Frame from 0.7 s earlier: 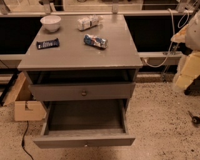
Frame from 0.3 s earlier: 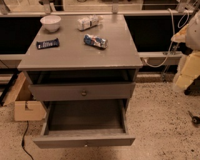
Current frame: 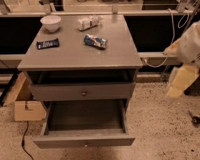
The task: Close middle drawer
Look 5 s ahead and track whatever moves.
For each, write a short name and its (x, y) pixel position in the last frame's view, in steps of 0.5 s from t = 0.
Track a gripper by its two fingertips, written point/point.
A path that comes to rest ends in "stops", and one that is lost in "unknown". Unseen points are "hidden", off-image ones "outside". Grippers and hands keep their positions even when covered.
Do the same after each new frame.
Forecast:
gray wooden drawer: (85, 123) (85, 123) (85, 123) (85, 123) (85, 123) (85, 123) (85, 123) (85, 123) (85, 122) (85, 120) (85, 118)
robot gripper: (164, 52)/(168, 98) (143, 81)/(143, 121) (134, 97)/(131, 132) (129, 107)/(125, 137) (124, 118)/(119, 142) (124, 129)/(120, 145) (123, 141)/(122, 148) (119, 143)/(119, 148) (118, 142)/(117, 146) (117, 140)/(116, 143) (116, 137)/(116, 140)

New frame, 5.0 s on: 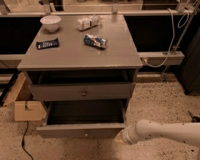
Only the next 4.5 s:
gray wooden drawer: (85, 118) (86, 115) (86, 113) (86, 113) (86, 111) (86, 109) stops
robot gripper: (116, 137)/(116, 140) (115, 132)/(114, 135) (114, 128)/(113, 130) (113, 124)/(112, 126) (113, 120)/(112, 122) (114, 115)/(113, 118) (115, 112)/(114, 115) (116, 112)/(115, 114) (118, 115)/(117, 118) (119, 118)/(119, 121)

